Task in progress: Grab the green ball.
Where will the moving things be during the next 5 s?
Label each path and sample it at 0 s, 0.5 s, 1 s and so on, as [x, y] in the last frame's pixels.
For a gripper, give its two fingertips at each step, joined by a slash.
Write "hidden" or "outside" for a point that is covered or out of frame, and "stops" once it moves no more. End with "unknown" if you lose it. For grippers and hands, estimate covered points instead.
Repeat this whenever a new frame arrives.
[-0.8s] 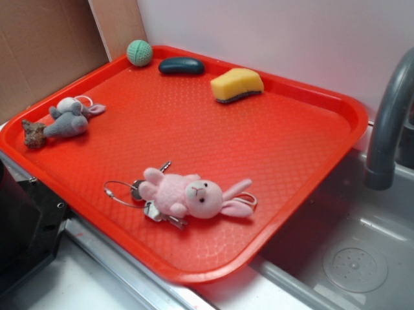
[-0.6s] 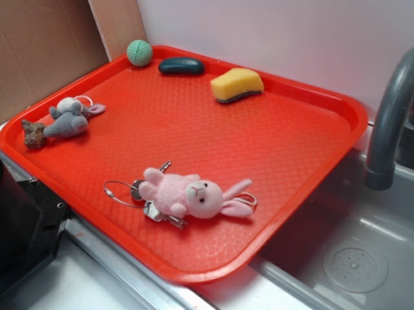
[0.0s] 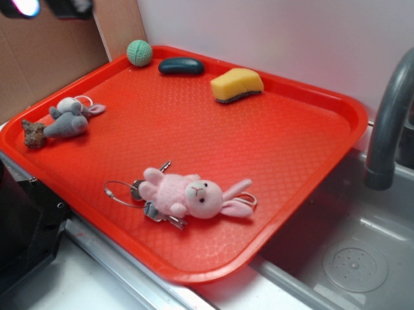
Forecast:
robot's right gripper: [35, 18]/[81, 18] [55, 29]/[103, 23] [67, 38]/[114, 31] [88, 58]/[129, 44] [105, 55]/[143, 43] [107, 52]/[146, 41] [107, 52]/[145, 41] [116, 60]/[153, 50] [125, 61]/[150, 55] [131, 61]/[146, 58] [131, 63]/[144, 60]

